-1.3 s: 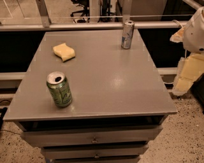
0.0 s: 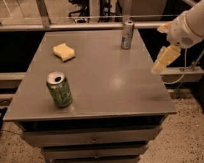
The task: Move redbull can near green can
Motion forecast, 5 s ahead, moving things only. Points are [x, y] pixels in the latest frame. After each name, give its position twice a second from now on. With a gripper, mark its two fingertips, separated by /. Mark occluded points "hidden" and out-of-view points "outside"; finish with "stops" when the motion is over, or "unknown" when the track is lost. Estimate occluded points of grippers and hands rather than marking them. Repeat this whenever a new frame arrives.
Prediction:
silver and blue Red Bull can: [127, 35] [127, 35] [127, 35] [127, 35] [127, 35] [128, 34] [128, 33] [122, 35] [114, 39] [111, 41] [100, 50]
robot gripper: [153, 72]/[158, 29] [142, 59]/[149, 27] [131, 46]/[140, 24] [122, 38]/[132, 23] [120, 38]/[129, 24] [122, 35]/[127, 27] [122, 33]/[125, 27] [116, 34]/[119, 29] [108, 38]/[111, 32] [104, 41]/[107, 34] [93, 51]/[96, 44]

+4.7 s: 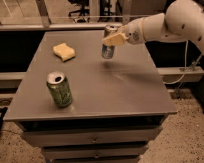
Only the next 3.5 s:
silver and blue Red Bull can: [109, 42] [97, 53] [91, 63] [84, 73] [79, 81] [77, 83] [76, 83] [76, 84]
robot gripper: [103, 42]/[106, 35] [91, 55]/[94, 47] [84, 66]/[87, 55] [78, 77]/[80, 65] [74, 85]/[75, 71] [72, 88]/[73, 73] [78, 96]/[74, 65] [84, 103]/[75, 57]

